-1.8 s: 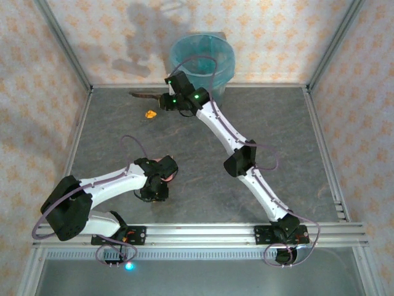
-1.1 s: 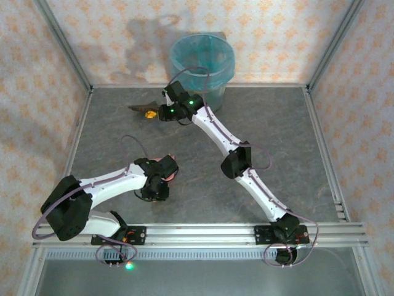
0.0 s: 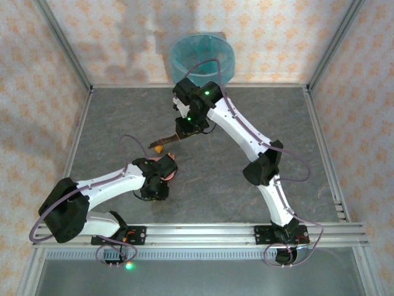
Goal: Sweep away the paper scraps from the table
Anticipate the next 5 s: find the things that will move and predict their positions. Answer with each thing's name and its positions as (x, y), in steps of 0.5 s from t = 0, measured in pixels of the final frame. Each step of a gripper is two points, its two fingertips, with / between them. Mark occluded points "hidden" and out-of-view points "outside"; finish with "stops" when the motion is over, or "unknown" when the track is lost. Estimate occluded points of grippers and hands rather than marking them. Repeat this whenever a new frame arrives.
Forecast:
orange paper scrap: (158, 148) (158, 148) (158, 148) (158, 148) (158, 148) (164, 161) (168, 171) (168, 171) (168, 162) hidden hidden
pink dustpan: (158, 173) (159, 174) (161, 176) (162, 178) (159, 175) (158, 174) (159, 172) (159, 172) (160, 164) (172, 136) (194, 97)
brown hand brush: (170, 139) (183, 133) (191, 129) (183, 132) (176, 136) (179, 145) (183, 157) (189, 155) (215, 138) (228, 129) (229, 128)
robot's left gripper: (156, 198)/(161, 198) (156, 198)/(160, 197) (158, 203)/(162, 203) (159, 205)/(164, 205) (156, 202)/(161, 202) (157, 201)/(161, 200) (158, 199)/(162, 199) (158, 199)/(162, 198) (158, 193)/(162, 192) (167, 169)/(171, 168) (196, 129)/(201, 128)
robot's right gripper: (182, 137)/(188, 135) (201, 138)/(207, 137) (200, 136)/(206, 135) (194, 140)/(200, 139) (186, 143)/(191, 141) (188, 152)/(194, 150) (193, 167)/(198, 164) (200, 163)/(205, 160) (234, 137)/(241, 138) (236, 143)/(241, 145) (235, 142)/(239, 144)

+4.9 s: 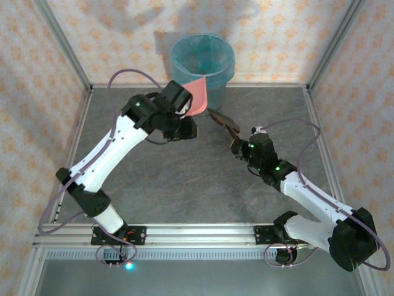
pink dustpan: (187, 102) (214, 82) (222, 73) (223, 58) (222, 52) (221, 47) (221, 40) (226, 36) (200, 62) (165, 97) (155, 140)
brown hand brush: (229, 128) (229, 128) (229, 128) (229, 128) (227, 127) (225, 127) (225, 127) (225, 127) (232, 123) (242, 118) (262, 115)
robot's left gripper: (189, 136)/(193, 135) (221, 115)/(225, 114) (226, 102)/(230, 100) (231, 85)/(234, 82) (231, 69)/(233, 65) (237, 61)/(238, 57) (238, 52)/(238, 48) (241, 53)/(241, 49) (225, 61)/(226, 58) (171, 128)/(174, 127) (153, 177)/(158, 177)
robot's right gripper: (235, 143)/(239, 145) (234, 142)/(239, 144) (234, 142)/(239, 144) (234, 142)/(239, 144) (233, 143)/(237, 145) (232, 143)/(236, 145) (232, 143)/(236, 145) (232, 143)/(236, 145) (232, 143)/(237, 145) (241, 143)/(245, 144) (264, 138)/(269, 141)

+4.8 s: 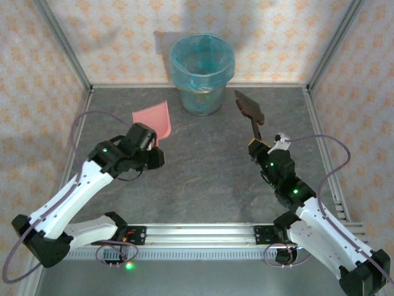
pink dustpan: (153, 125) (159, 157) (174, 161) (179, 158) stops
brown hand brush: (252, 115) (266, 119) (240, 138) (228, 144) (225, 150) (227, 153) stops
robot's left gripper: (157, 160)/(161, 159) (157, 185)/(162, 185) (170, 184)/(174, 184) (172, 179)/(183, 181) (166, 155)/(183, 155) (152, 151)/(169, 145) (125, 154)/(143, 144) (102, 139)/(124, 125) (80, 126)/(100, 110) (88, 149)/(108, 138) (102, 143)/(124, 137)
robot's right gripper: (254, 140)/(259, 142) (265, 136)/(271, 139) (244, 151)/(250, 153) (236, 154)/(242, 154) (232, 165)/(238, 165) (234, 169)/(241, 169) (227, 170)/(239, 170) (254, 129)/(271, 142) (276, 133)/(295, 144) (270, 133)/(290, 139) (268, 138)/(288, 144)

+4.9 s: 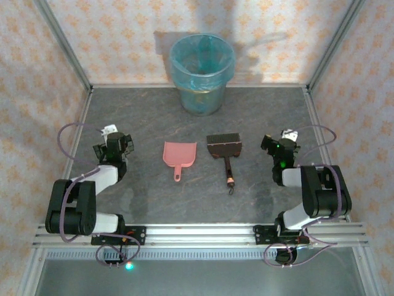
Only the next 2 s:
robot's left gripper: (101, 144)/(122, 138) (102, 140)/(124, 135) (107, 140)/(130, 136) (111, 140)/(133, 136) (111, 138)/(133, 134)

